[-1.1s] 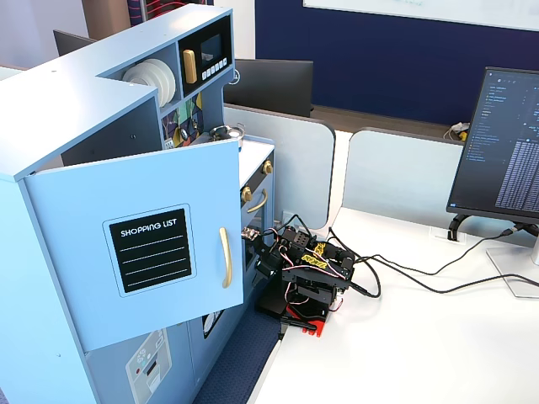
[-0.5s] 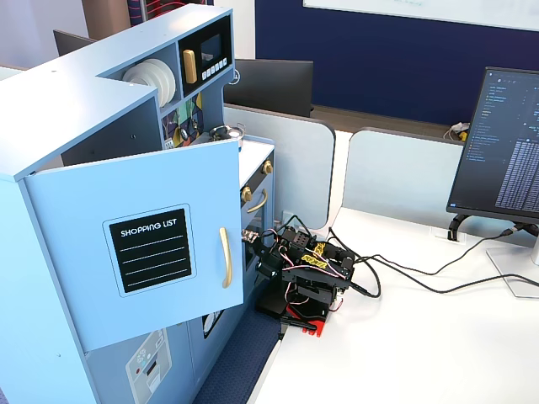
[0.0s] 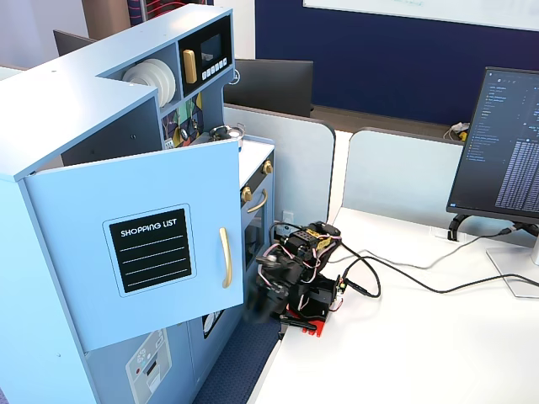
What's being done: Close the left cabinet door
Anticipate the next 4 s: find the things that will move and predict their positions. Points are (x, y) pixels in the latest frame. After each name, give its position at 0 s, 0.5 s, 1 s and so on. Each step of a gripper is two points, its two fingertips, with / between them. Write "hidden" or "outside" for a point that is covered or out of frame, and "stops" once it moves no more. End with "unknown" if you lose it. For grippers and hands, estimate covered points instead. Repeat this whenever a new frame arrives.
blue cabinet door with shopping list: (147, 242) (147, 242) (147, 242) (142, 236) (123, 224) (110, 219) stops
black robot gripper: (246, 318)/(255, 322) (269, 343)/(281, 349) (235, 343)/(248, 350) (205, 320)/(214, 330) (168, 274)/(174, 285) (155, 252)/(158, 263) (191, 268)/(195, 279) (246, 271)/(251, 279) (252, 281)/(256, 285)

